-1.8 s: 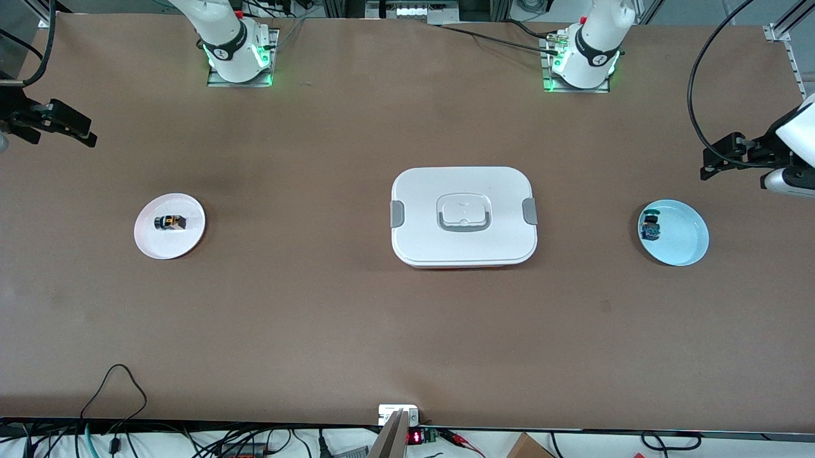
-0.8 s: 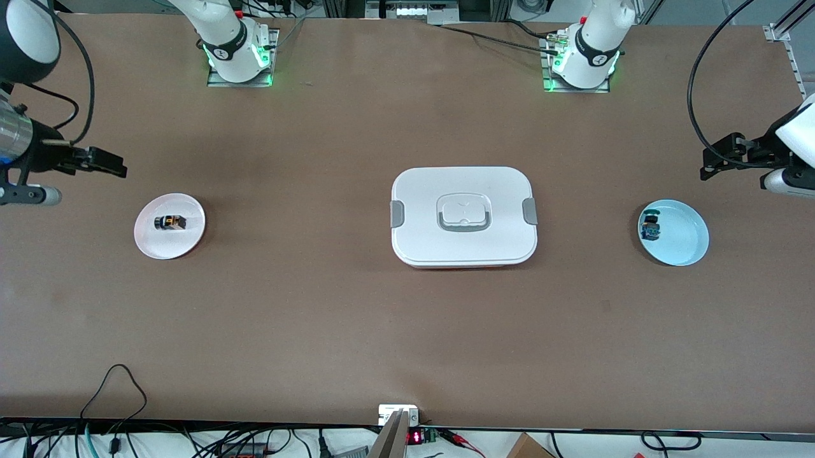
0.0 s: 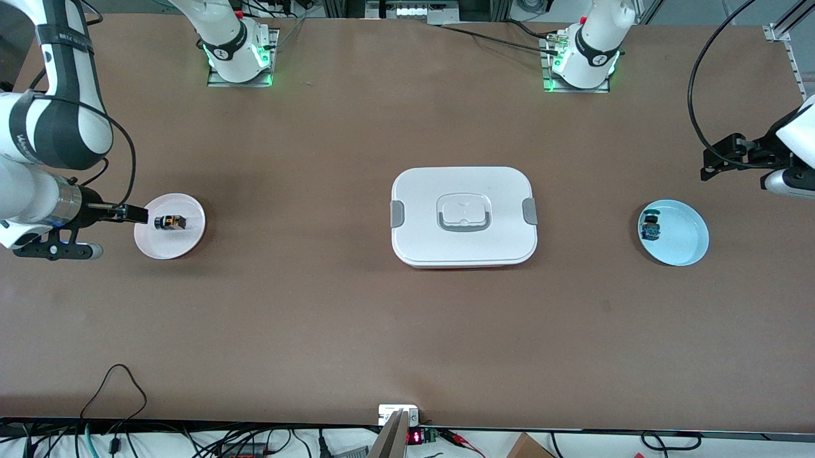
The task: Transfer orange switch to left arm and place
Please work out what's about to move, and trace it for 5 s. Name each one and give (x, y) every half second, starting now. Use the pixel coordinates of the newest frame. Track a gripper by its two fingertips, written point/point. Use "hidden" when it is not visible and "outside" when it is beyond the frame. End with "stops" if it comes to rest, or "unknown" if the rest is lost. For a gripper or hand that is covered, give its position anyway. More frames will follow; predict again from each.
robot's left gripper: (703, 176)/(758, 185) (703, 177)/(757, 186) (706, 176)/(760, 184) (693, 176)/(746, 185) (677, 180)/(731, 191) (665, 128)/(693, 143) (645, 123)/(636, 142) (609, 137)/(595, 158) (587, 139)/(576, 159) stops
robot's right gripper: (103, 216)/(145, 219) (128, 224)/(165, 224) (145, 227)/(179, 228) (148, 228)/(182, 229) (149, 228)/(183, 226) (155, 227)/(187, 224) (152, 224)/(184, 222) (155, 223)/(185, 221) (161, 220)/(185, 217) (150, 219)/(177, 214) (149, 226)/(178, 215)

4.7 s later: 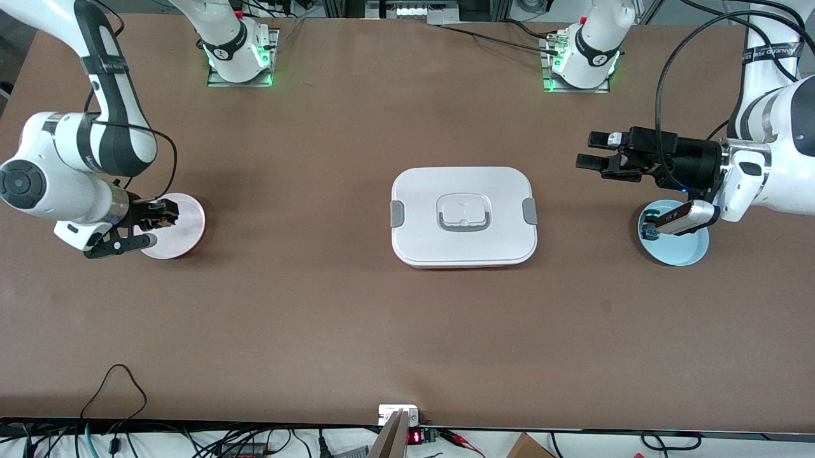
orange and black switch: (160, 216) (182, 211) (229, 200) (290, 188) (348, 174) (386, 162) (401, 157) (405, 156) (407, 156) (416, 158) (481, 168)
robot's left gripper: (587, 139)/(576, 159) (587, 140)/(575, 160) (585, 146)/(573, 154) (566, 150)/(557, 152) (478, 172)/(482, 169) (431, 155)/(440, 162) (397, 147)/(410, 156) (396, 153)/(405, 158) (398, 155)/(402, 158) (404, 157)/(408, 159) (472, 169)/(477, 171)
robot's right gripper: (146, 221)/(174, 216) (158, 223)/(188, 209) (222, 213)/(247, 187) (294, 210)/(304, 173) (366, 191)/(369, 150) (398, 183)/(399, 143) (414, 177)/(414, 137) (419, 176)/(419, 135) (419, 177)/(420, 135) (415, 183)/(416, 128) (405, 191)/(408, 136)

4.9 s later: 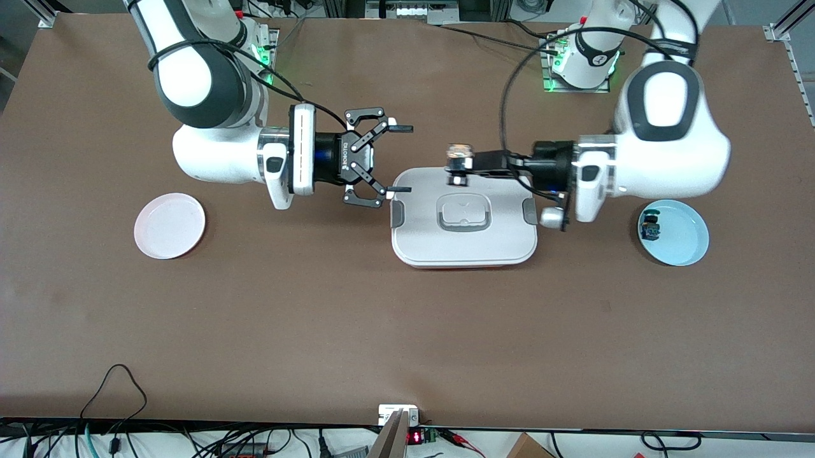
orange and black switch: (458, 165) (567, 176) (667, 212) (697, 230) (693, 230) stops
robot's left gripper: (449, 164)/(454, 167) (561, 176)/(568, 178) (660, 209)/(673, 212) (691, 230)/(704, 233) (689, 228)/(701, 231) (684, 229)/(697, 233) (704, 240)/(738, 248) (719, 260)/(763, 271) (750, 234)/(805, 245) (726, 221)/(781, 234) (713, 195)/(763, 209)
robot's right gripper: (412, 186)/(413, 131) (360, 209)/(365, 155) (298, 197)/(294, 147) (283, 194)/(288, 155) (247, 199)/(266, 175) (176, 179)/(213, 170) (69, 171)/(124, 168) (61, 179)/(111, 179) (79, 177)/(126, 176) (68, 167)/(117, 165) (67, 167)/(116, 167)

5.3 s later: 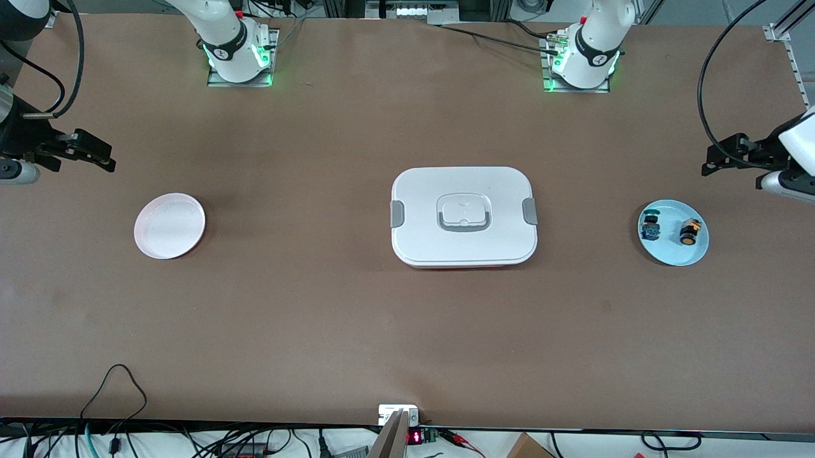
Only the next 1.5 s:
robot's left gripper: (704, 172)/(754, 185) (707, 174)/(757, 186) (711, 184)/(763, 196) (713, 189)/(764, 195)

